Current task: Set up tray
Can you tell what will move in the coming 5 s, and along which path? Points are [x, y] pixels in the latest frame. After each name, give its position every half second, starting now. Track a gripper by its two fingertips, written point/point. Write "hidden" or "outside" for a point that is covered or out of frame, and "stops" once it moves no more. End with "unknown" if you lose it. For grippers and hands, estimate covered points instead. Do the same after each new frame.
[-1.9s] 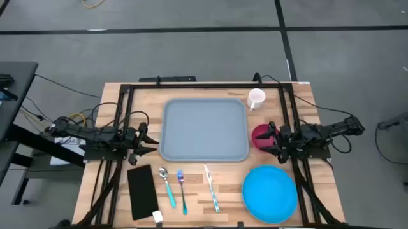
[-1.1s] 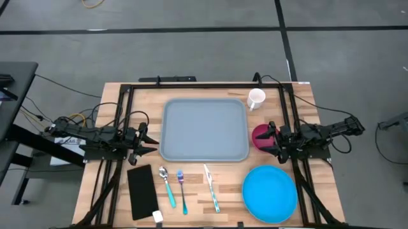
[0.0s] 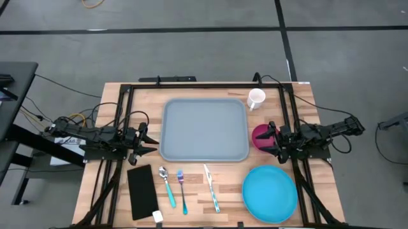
robot's left gripper: [159, 144]/[157, 149] [159, 144]/[157, 149] [159, 144]/[157, 149] [159, 144]/[157, 149] [159, 144]/[157, 149] [159, 144]/[157, 149] [159, 143]/[157, 148] [159, 141]/[158, 145] [159, 135]/[159, 140] stops
robot's right gripper: [258, 148]/[255, 138] [258, 148]/[255, 138] [257, 142]/[255, 131] [262, 118]/[260, 115] [265, 108]/[264, 105] [247, 101]/[252, 97] [251, 91]/[261, 90] [248, 97]/[257, 95] [246, 102]/[255, 99] [247, 103]/[253, 101] [248, 96]/[249, 96]

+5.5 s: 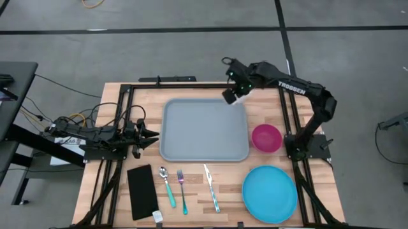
white mug: [243, 93] [237, 99] [232, 106] stops
robot's right gripper: [235, 94]/[235, 94] [229, 109]/[229, 109] [225, 107]/[225, 107] [228, 107]/[228, 107] [226, 108]/[226, 108] [227, 109]/[228, 109] [226, 104]/[230, 101] [240, 113]/[245, 111] [251, 151]/[258, 150] [243, 192]/[249, 192] [244, 204]/[250, 203]

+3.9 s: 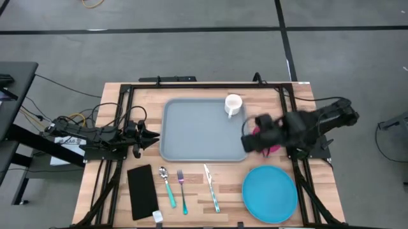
blue plate: [270, 194] [270, 194] [270, 194] [270, 194] [270, 194] [270, 194] [268, 196] [257, 188] [243, 171] [229, 155] [224, 142]
robot's right gripper: [252, 143]/[258, 141] [242, 188]/[249, 187] [244, 201]/[251, 200] [242, 204]/[248, 203] [241, 203]/[247, 201] [244, 204]/[247, 202] [244, 204]/[244, 204] [234, 198]/[234, 198] [222, 186]/[222, 186] [216, 173]/[216, 173] [213, 157]/[213, 157]

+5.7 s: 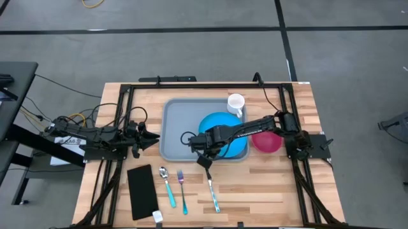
pink bowl: [266, 138] [266, 138] [266, 138] [266, 138] [266, 138] [266, 138] [266, 138] [266, 138] [266, 138] [265, 137] [249, 132]
robot's left gripper: [160, 136]/[159, 140] [160, 135]/[159, 139] [160, 136]/[159, 139] [160, 135]/[159, 138] [159, 128]/[159, 131] stops
robot's right gripper: [211, 153]/[211, 153] [208, 153]/[209, 152] [203, 151]/[207, 145] [229, 139]/[235, 134] [260, 139]/[268, 139] [264, 149]/[269, 145] [256, 154]/[259, 148] [256, 151]/[259, 146] [258, 150]/[259, 148] [259, 150]/[259, 150] [242, 143]/[242, 143]

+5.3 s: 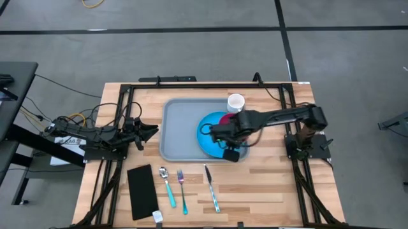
pink bowl: [233, 128] [227, 127] [224, 128] stops
robot's left gripper: [158, 126]/[159, 129] [158, 126]/[159, 129] [158, 127]/[159, 130] [159, 127]/[159, 130] [159, 127]/[159, 130] [159, 128]/[159, 131] [157, 129]/[157, 133] [148, 147]/[149, 152] [142, 165]/[142, 170] [147, 165]/[147, 170] [145, 168]/[146, 172]
robot's right gripper: [232, 143]/[232, 143] [223, 142]/[223, 142] [220, 143]/[220, 143] [220, 145]/[220, 144] [219, 145]/[220, 140] [207, 134]/[209, 127] [226, 129]/[225, 124] [239, 136]/[237, 131] [260, 137]/[257, 131] [262, 139]/[259, 133] [262, 139]/[259, 134]

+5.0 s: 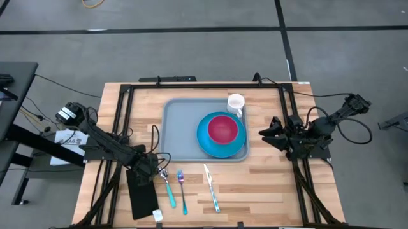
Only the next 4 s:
black napkin with white tag: [143, 192] [144, 189] [146, 179] [149, 166] [155, 156] [161, 147] [175, 135] [178, 132] [179, 131]
robot's left gripper: [145, 168]/[146, 172] [148, 168]/[148, 169] [145, 157]/[145, 157] [151, 147]/[151, 147] [160, 137]/[160, 137] [172, 131]/[172, 131] [185, 118]/[185, 118] [183, 113]/[183, 113] [184, 112]/[184, 113]

